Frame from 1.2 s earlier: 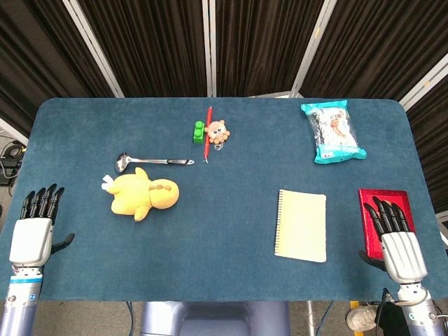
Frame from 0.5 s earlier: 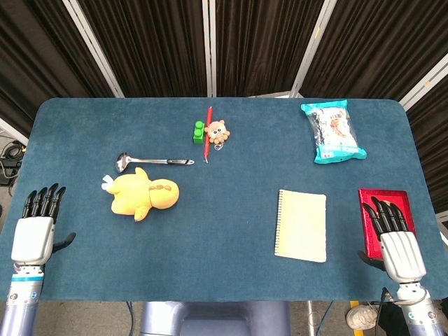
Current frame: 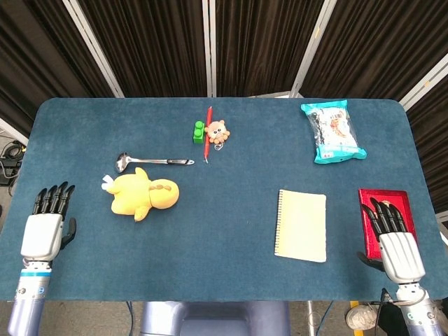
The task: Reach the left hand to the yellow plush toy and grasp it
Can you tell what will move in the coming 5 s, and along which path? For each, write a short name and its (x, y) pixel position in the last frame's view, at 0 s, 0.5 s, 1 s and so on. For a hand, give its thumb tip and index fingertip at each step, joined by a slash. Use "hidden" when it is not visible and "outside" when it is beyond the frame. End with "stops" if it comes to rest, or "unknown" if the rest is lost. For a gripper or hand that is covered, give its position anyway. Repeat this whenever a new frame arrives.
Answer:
left robot hand: (73, 219)/(74, 186) (102, 210)/(110, 180) (125, 205)/(134, 175) (140, 207)/(151, 177) (152, 207)/(164, 177) (148, 206)/(158, 176) (132, 203)/(141, 172) (134, 203)/(145, 173) (147, 204)/(160, 175) (125, 211)/(131, 179) (90, 221)/(87, 186)

